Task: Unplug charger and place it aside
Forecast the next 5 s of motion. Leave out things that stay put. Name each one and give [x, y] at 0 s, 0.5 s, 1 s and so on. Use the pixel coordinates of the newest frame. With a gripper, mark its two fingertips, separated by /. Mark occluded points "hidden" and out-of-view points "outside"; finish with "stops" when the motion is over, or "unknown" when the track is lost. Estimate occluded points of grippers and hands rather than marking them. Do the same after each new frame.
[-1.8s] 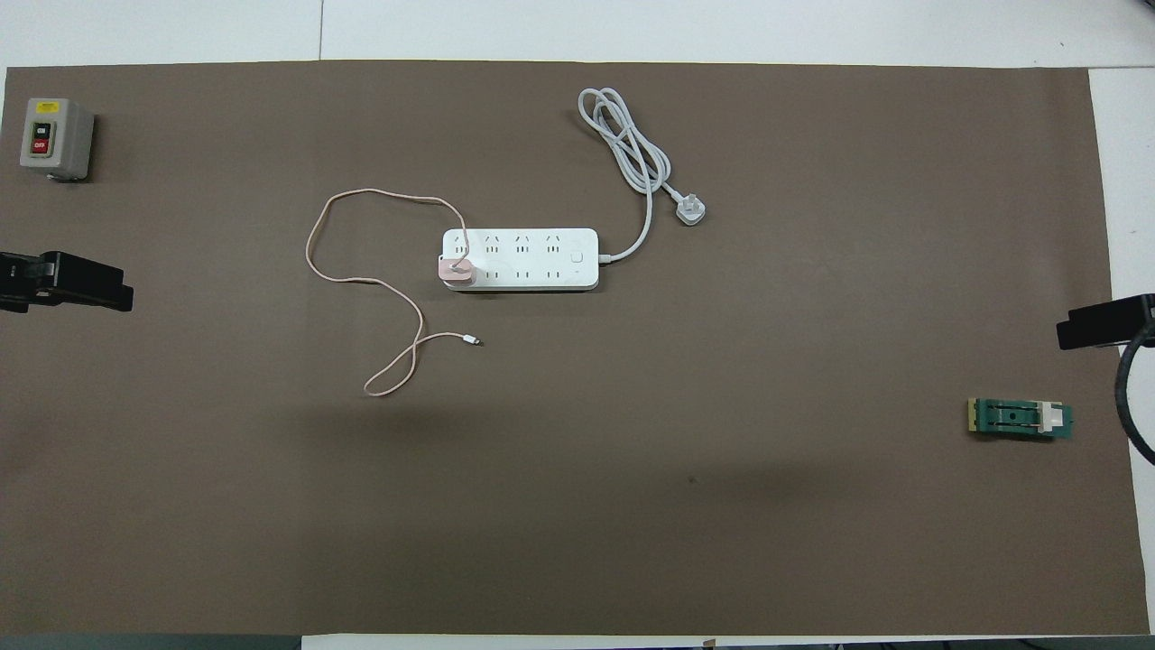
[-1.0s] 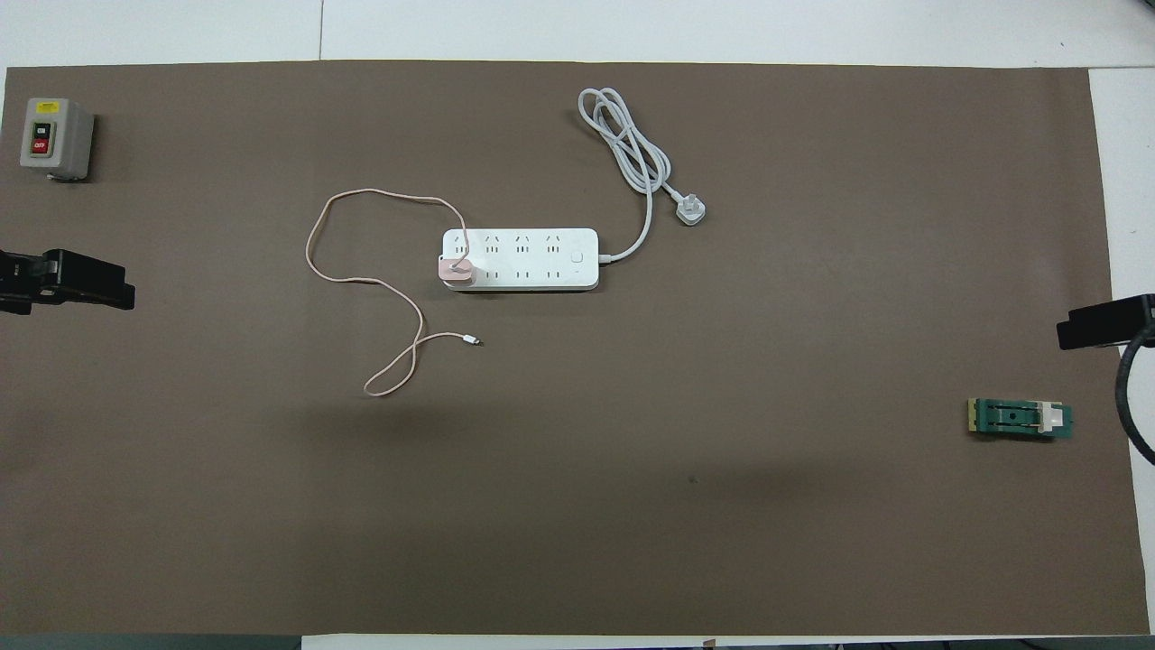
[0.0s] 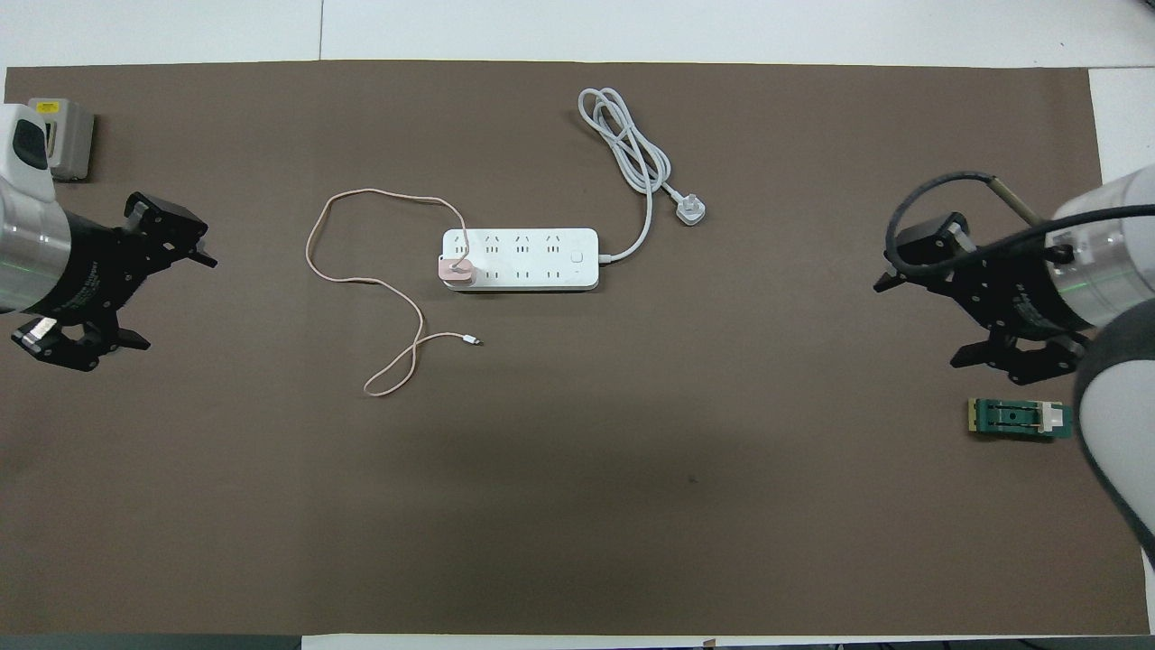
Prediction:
robot's left gripper: [203, 260]/[142, 337] [260, 265]/[246, 350] [377, 254]/[373, 327] [413, 262]/[406, 331] [426, 235]/[421, 301] [435, 229]/[431, 294] [455, 237]/[451, 300] [461, 246]/[457, 298] [454, 250]/[453, 302] [452, 243]/[452, 306] [453, 238]/[453, 301]
robot's right gripper: [950, 352]/[879, 284] [767, 324]/[733, 246] [669, 302]/[659, 229] [612, 305]/[609, 238] [607, 293]/[604, 230] [599, 290]/[594, 228] [583, 299]/[577, 238] [577, 300]/[568, 239] [588, 294]/[577, 234] stops

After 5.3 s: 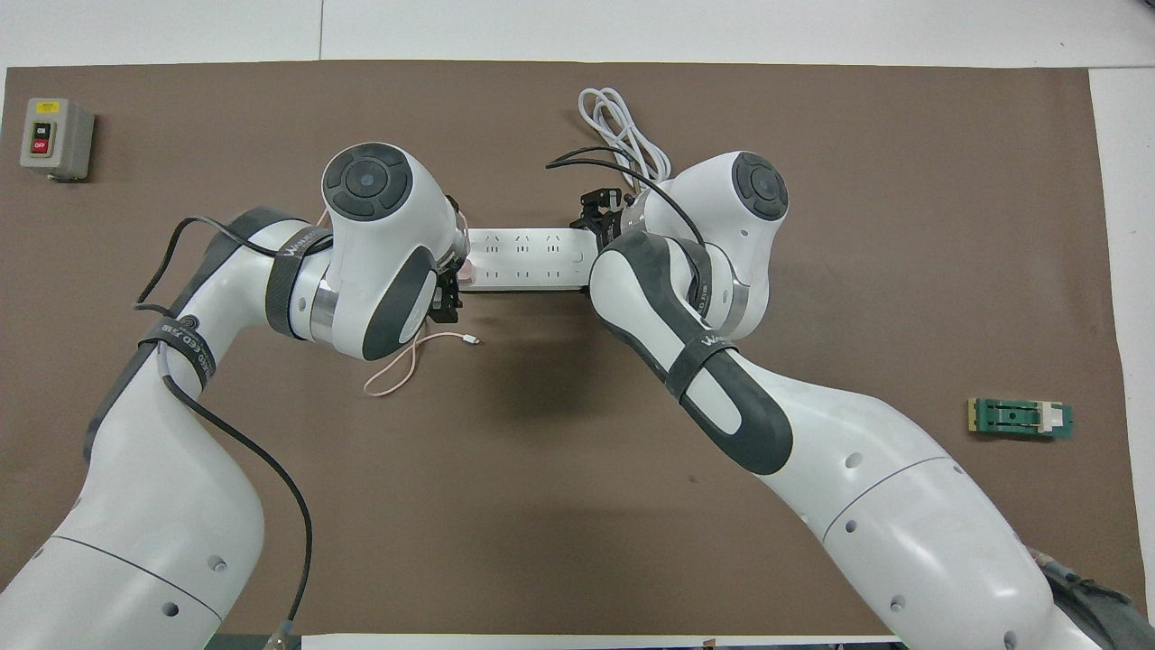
pink charger with cable: [457, 271] [457, 271] [457, 271] [457, 271] [457, 271] [457, 271] [457, 271] [453, 269] [430, 272] [387, 278] [334, 290]
robot's left gripper: [453, 238]/[453, 301] [453, 236]/[453, 299] [454, 236]/[454, 298] [456, 260]/[457, 281] [457, 260]/[457, 281] [457, 260]/[456, 281] [457, 261]/[456, 282] [455, 258]/[454, 280] [436, 261]/[428, 282] [401, 274]/[383, 290] [341, 288]/[319, 298]

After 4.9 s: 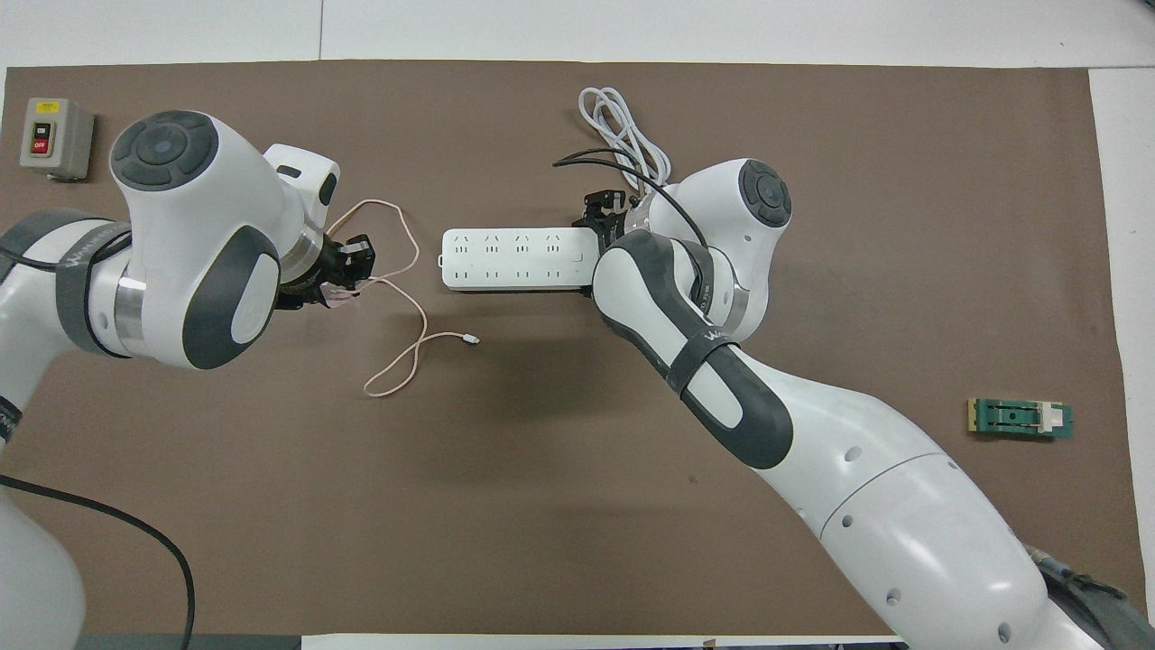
pink charger with cable: [339, 287] [293, 312] [273, 362] [257, 393] [262, 408] [266, 417] [245, 412] stops
robot's left gripper: [351, 288]/[329, 298] [307, 306]/[284, 311] [292, 360]/[269, 360] [270, 391]/[248, 389] [279, 401]/[258, 400] [284, 412]/[257, 410] [229, 408]/[168, 408] [154, 382]/[89, 389] [92, 355]/[12, 377] [24, 344]/outside [38, 341]/outside
robot's right gripper: [586, 287]/[579, 228] [586, 286]/[580, 226] [585, 284]/[579, 223] [592, 263]/[586, 198] [617, 240]/[611, 169] [682, 227]/[660, 155] [808, 225]/[752, 173] [906, 207]/[830, 187] [1034, 223]/[944, 226] [1128, 255]/[1031, 267] outside/[1079, 294]

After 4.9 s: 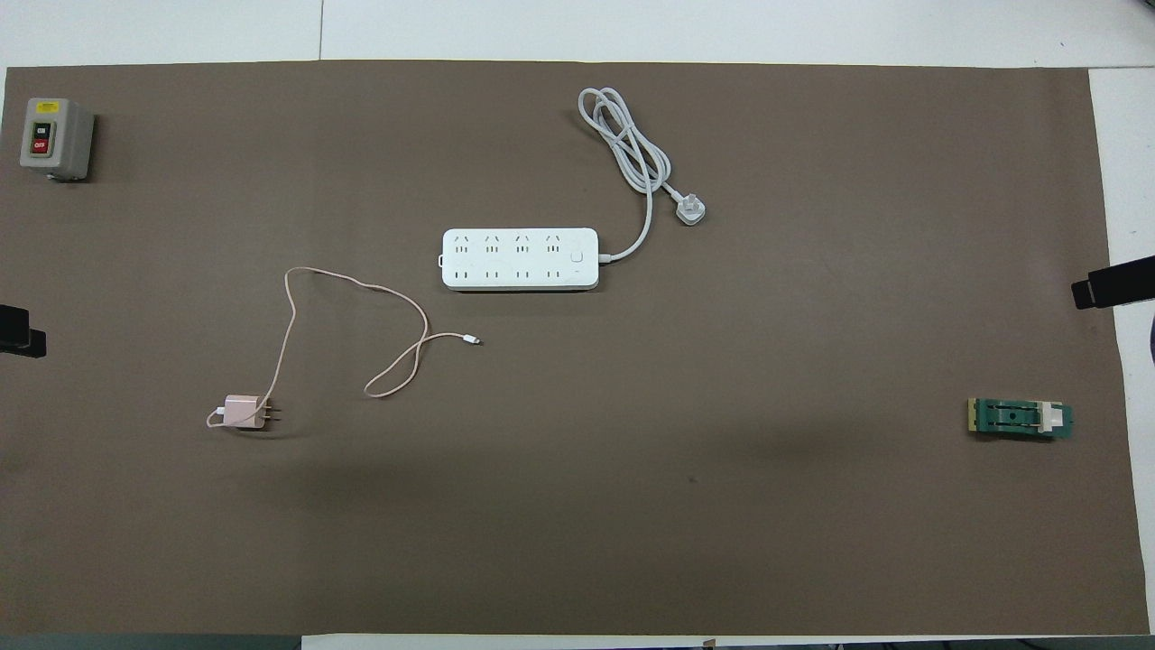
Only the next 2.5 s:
robot's left gripper: [33, 344]/outside [66, 327]/outside [82, 325]/outside [108, 331]/[5, 338] [120, 328]/[19, 334] [129, 325]/[28, 334]
robot's right gripper: outside/[1082, 294] outside/[1082, 315] stops

